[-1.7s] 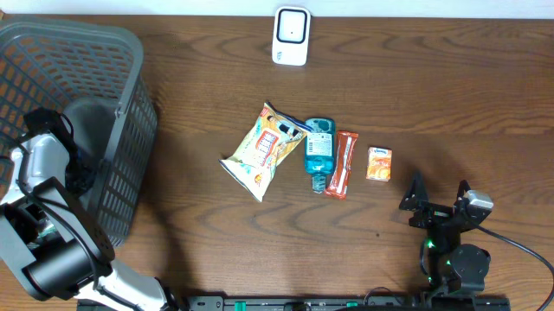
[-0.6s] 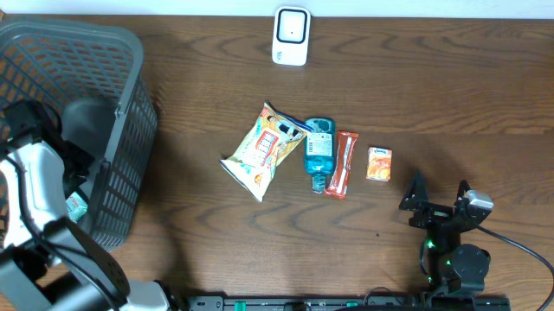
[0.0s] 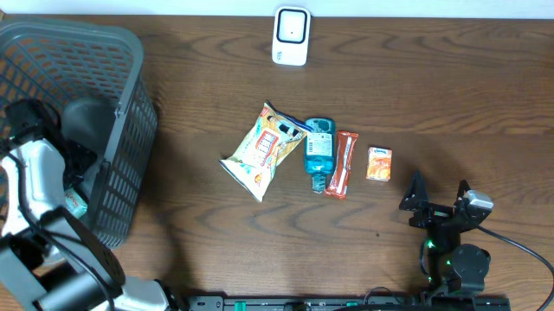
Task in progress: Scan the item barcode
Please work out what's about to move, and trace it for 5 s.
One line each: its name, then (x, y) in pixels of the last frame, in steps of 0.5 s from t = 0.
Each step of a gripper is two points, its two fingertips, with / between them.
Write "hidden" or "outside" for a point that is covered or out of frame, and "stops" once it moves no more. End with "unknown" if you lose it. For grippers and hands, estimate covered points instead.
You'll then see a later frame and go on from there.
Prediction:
light teal wipes packet: (68, 207) (69, 207) (72, 203) (54, 141) (118, 94) (247, 82) (284, 144) (287, 161) stops
robot's left gripper: (48, 195)/(78, 162) (62, 201)/(84, 181) (68, 198)/(70, 196) (70, 144)/(72, 142) (77, 73)/(79, 72) (257, 88)/(259, 88) (303, 150)/(305, 149) (281, 164)/(305, 161) (286, 142)/(317, 141) (244, 64)/(295, 76) (186, 33)/(245, 56)

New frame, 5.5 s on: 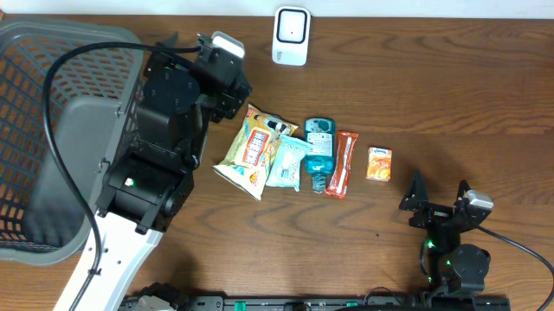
robot's left gripper: (179, 33)/(235, 61) (145, 49)/(213, 79) (10, 113)/(110, 118) outside/(79, 207) outside/(23, 302) outside/(39, 303) outside/(46, 283) outside/(62, 245) (101, 186)/(168, 194) (153, 191)/(204, 208) (162, 204)/(209, 218)
robot's right gripper: (417, 171)/(459, 179) (417, 171)/(459, 179) (418, 171)/(460, 179) (407, 173)/(446, 177) (402, 173)/(433, 177) (395, 176)/(425, 177) (391, 178)/(421, 177) (372, 192)/(398, 181) (374, 193)/(400, 178) (361, 166)/(375, 154) (345, 159)/(360, 162)

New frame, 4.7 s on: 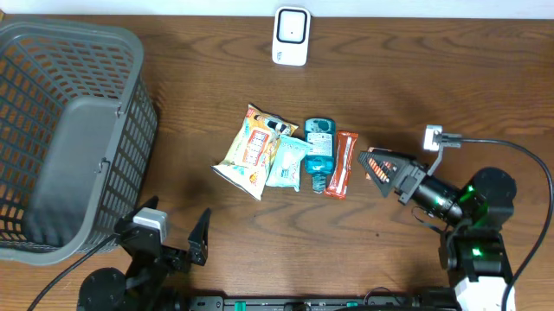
red snack bar: (342, 164) (342, 164) (342, 164) (339, 163) (341, 167) (321, 170) (315, 162) (316, 152) (317, 143) (331, 92) (329, 49)
robot's right gripper: (359, 156)/(371, 153) (339, 162)/(360, 179) (349, 160)/(363, 189) (336, 167)/(342, 178) (341, 176)/(341, 176) (326, 178)/(326, 178) (320, 176)/(320, 176) (321, 167)/(321, 167) (321, 168)/(321, 168) (333, 109)/(333, 109) (336, 62)/(336, 62)

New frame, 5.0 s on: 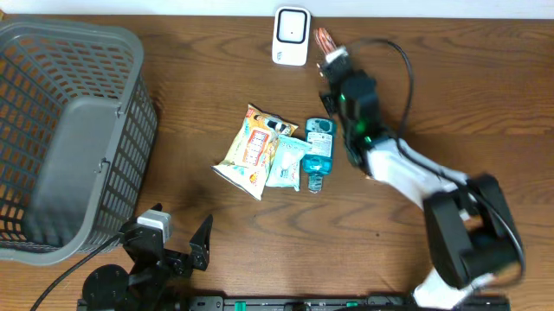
red snack bar: (329, 49) (313, 23) (310, 24) hidden hidden hidden hidden hidden hidden hidden hidden
robot's right gripper: (336, 62)/(336, 62) (323, 32)/(323, 32) (315, 31)/(315, 31) (320, 49)/(320, 49) (365, 6)/(365, 6) (498, 43)/(498, 43) outside outside (478, 18)/(508, 39) (386, 73)/(412, 99) (371, 114)/(394, 149)

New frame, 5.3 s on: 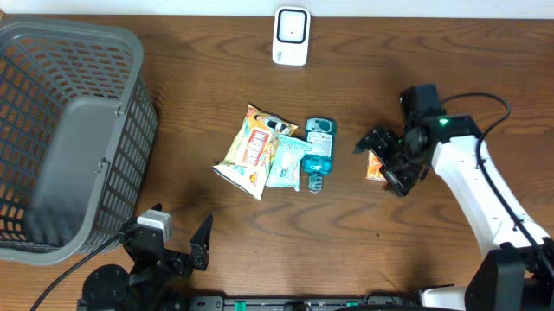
robot's right gripper: (356, 150)/(382, 182) (375, 163)/(376, 164) (358, 163)/(358, 163) (373, 165)/(375, 167) (384, 165)/(384, 165) (354, 147)/(354, 147) (352, 167)/(352, 167) (377, 157)/(377, 157) (377, 162)/(397, 185) (383, 167)/(394, 187) (383, 166)/(390, 179)

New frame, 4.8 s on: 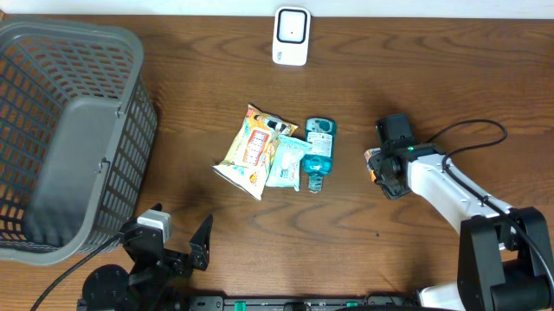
small orange tissue pack: (379, 164) (379, 162) (377, 162) (377, 163) (376, 163) (360, 172) (337, 188) (328, 194) (322, 175) (307, 125) (304, 73)
robot's right gripper: (382, 166)/(392, 184) (387, 168)/(387, 168) (374, 144)/(400, 174) (375, 153)/(399, 183) (392, 163)/(392, 163) (361, 162)/(361, 162) (335, 189)/(335, 189) (335, 197)/(335, 197) (335, 186)/(335, 186) (320, 118)/(320, 118) (313, 59)/(313, 59)

